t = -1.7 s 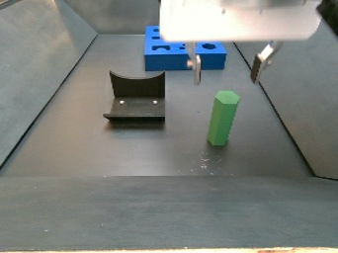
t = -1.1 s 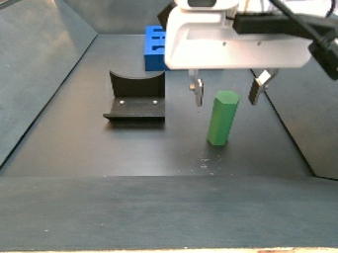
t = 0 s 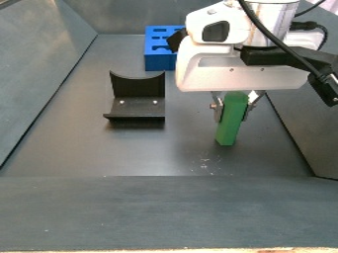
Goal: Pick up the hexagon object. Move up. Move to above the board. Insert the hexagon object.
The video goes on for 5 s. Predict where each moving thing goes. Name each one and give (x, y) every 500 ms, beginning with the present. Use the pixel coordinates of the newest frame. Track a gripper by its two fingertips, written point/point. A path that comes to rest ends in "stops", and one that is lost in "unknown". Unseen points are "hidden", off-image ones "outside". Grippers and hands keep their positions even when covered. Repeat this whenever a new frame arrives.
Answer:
green hexagonal peg: (231, 118) (230, 116) (232, 115) (233, 108) (241, 91) (254, 64) (267, 32) (267, 7) (259, 0) hidden hidden
gripper: (220, 119)/(239, 119) (219, 118)/(238, 118) (219, 117)/(239, 117) (220, 108)/(240, 108) (229, 91)/(251, 91) (239, 67)/(263, 66) (250, 34)/(278, 33) outside outside outside outside

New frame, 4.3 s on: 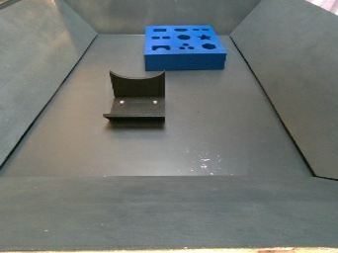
green hexagonal peg: hidden hidden hidden hidden hidden (204, 0) (205, 0) (214, 8) (213, 17) (217, 24) (215, 27)
gripper: outside outside outside outside outside outside outside (207, 8)/(221, 10) (206, 17)/(219, 19) (212, 27)/(225, 29) (208, 28)/(221, 29)

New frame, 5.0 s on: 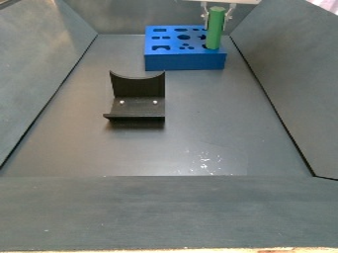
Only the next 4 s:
green hexagonal peg: (215, 27) (212, 28) (210, 28) (209, 27) (210, 33) (210, 39) (211, 41) (212, 43) (213, 44)
gripper: (208, 28)/(221, 29) (205, 28)/(218, 29) (204, 28)/(217, 29) (202, 29)/(215, 29) (202, 37)/(215, 38) (203, 39)/(216, 40) (205, 43)/(217, 43) stops

